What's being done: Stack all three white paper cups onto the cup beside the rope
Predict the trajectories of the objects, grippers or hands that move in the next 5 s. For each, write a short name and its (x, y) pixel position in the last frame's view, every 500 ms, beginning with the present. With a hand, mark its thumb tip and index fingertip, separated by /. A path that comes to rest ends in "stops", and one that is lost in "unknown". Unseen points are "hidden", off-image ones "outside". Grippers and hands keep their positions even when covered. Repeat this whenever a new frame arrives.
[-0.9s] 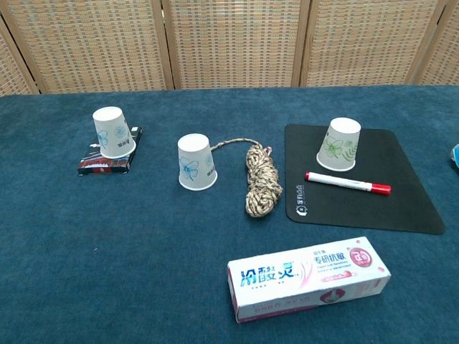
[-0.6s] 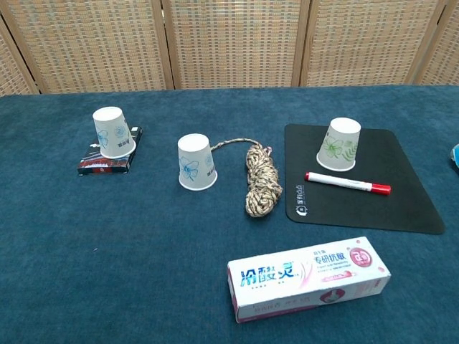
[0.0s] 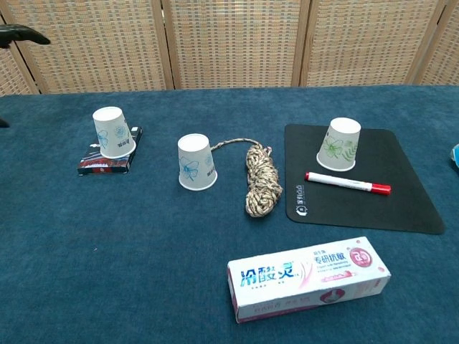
white paper cup with blue print: (114, 133) (114, 133) (118, 131) (118, 127) (161, 120) (179, 118) (192, 142) (196, 158) stops
left robot hand: (8, 125)/(49, 42) (83, 125)/(112, 87) (108, 133)/(129, 102) (110, 130)/(123, 104) (150, 124)/(166, 93) (169, 122)/(184, 92) (166, 130)/(195, 85) (136, 104)/(164, 29) outside outside outside
right robot hand: outside outside outside outside outside outside outside outside (435, 149)/(380, 75) (384, 144)/(342, 88) (352, 143)/(324, 107)

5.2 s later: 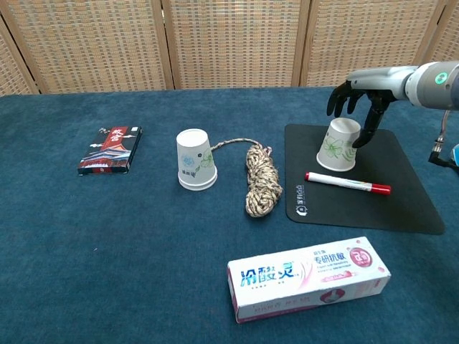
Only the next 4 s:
white paper cup with green print: (339, 145) (339, 145) (329, 138) (275, 94) (222, 103) (202, 111) (198, 128) (196, 150) (196, 151)
right robot hand: (354, 145)/(328, 114) (355, 143)/(339, 120) (345, 135)/(333, 113) (293, 90)/(278, 62) (237, 99)/(224, 71) (214, 108)/(202, 81) (218, 111)/(197, 70) (262, 105)/(225, 42) (312, 95)/(265, 29)

